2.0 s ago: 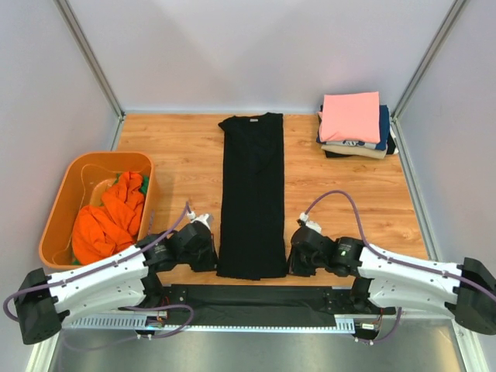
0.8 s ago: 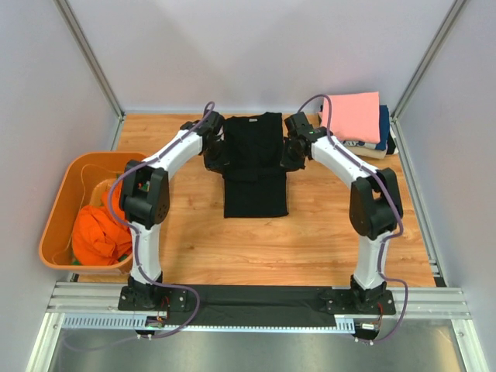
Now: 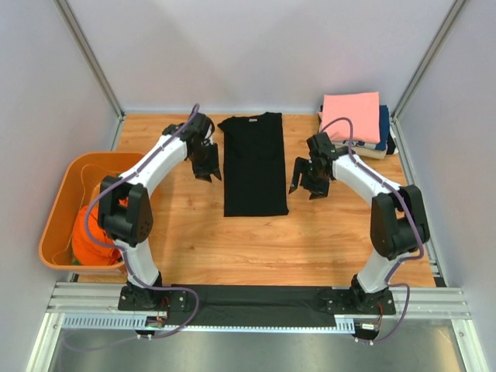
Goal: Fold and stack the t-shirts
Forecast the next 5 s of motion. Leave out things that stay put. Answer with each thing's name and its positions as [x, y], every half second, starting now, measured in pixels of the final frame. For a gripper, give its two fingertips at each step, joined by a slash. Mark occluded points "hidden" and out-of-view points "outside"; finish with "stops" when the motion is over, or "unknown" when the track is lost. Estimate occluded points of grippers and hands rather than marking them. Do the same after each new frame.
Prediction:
black t-shirt: [253, 164] [253, 164] [253, 164] [254, 166] [257, 178] [258, 204] [259, 200] [259, 195] [257, 189] stops
robot's left gripper: [212, 180]/[221, 178] [213, 213]/[223, 211] [218, 217]/[227, 214] [227, 213]/[227, 213] [231, 219]/[231, 219] [224, 249]/[224, 249] [221, 205]/[221, 205] [225, 173]/[225, 173] [227, 167]/[227, 167] [215, 156]/[225, 153] [238, 207]/[242, 206]
robot's right gripper: [290, 192]/[309, 198] [282, 207]/[292, 210] [284, 213]/[284, 213] [284, 213]/[284, 213] [292, 223]/[292, 223] [301, 244]/[301, 244] [303, 201]/[303, 201] [299, 171]/[299, 171] [291, 165]/[291, 165] [289, 159]/[302, 164] [272, 206]/[276, 208]

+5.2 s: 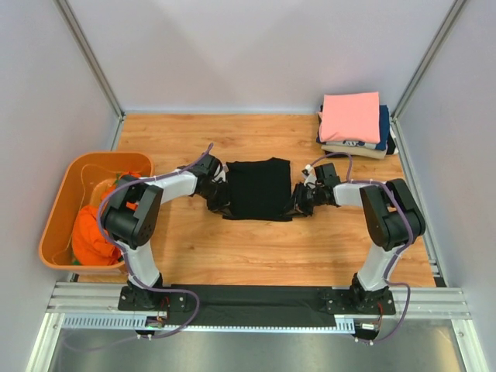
black t-shirt: [257, 190] [258, 193] [258, 193] [258, 193] [258, 193] [258, 193] [264, 192] [281, 183] [318, 153] [340, 123] [351, 111]
robot's left gripper: [233, 215]/[234, 215] [218, 211]/[222, 211] [170, 223]/[197, 223] [154, 215]/[182, 214] [153, 212]/[181, 212] [152, 212]/[180, 211] [151, 211]/[178, 211] [150, 212]/[178, 211] [153, 211]/[180, 211] stops
robot's right gripper: [280, 214]/[283, 215] [287, 205]/[301, 209] [290, 174]/[310, 180] [284, 161]/[297, 166] [282, 159]/[295, 167] [282, 166]/[292, 172] [282, 177]/[282, 177] [301, 155]/[301, 155] [329, 126]/[329, 126] [361, 90]/[361, 90] [371, 85]/[371, 85]

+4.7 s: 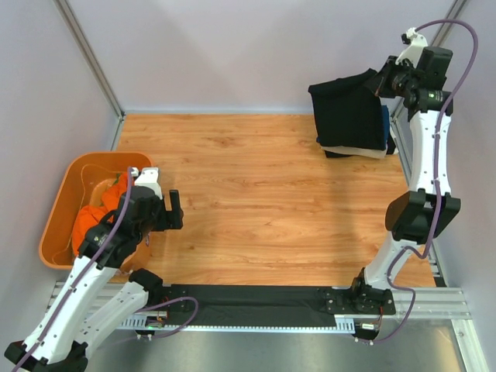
black t-shirt: [348, 111] [354, 111] [359, 112] [363, 115] [363, 117] [361, 118] [358, 119] stops
robot's right gripper: [368, 83]/[368, 83] [375, 81]/[376, 81] [387, 84]/[387, 84] [388, 104]/[389, 104] [390, 88]/[407, 101] [367, 78]/[387, 90] [322, 106]/[341, 114] [333, 84]/[355, 93] [264, 204]/[284, 201] [263, 232]/[281, 228] [260, 231]/[277, 227]

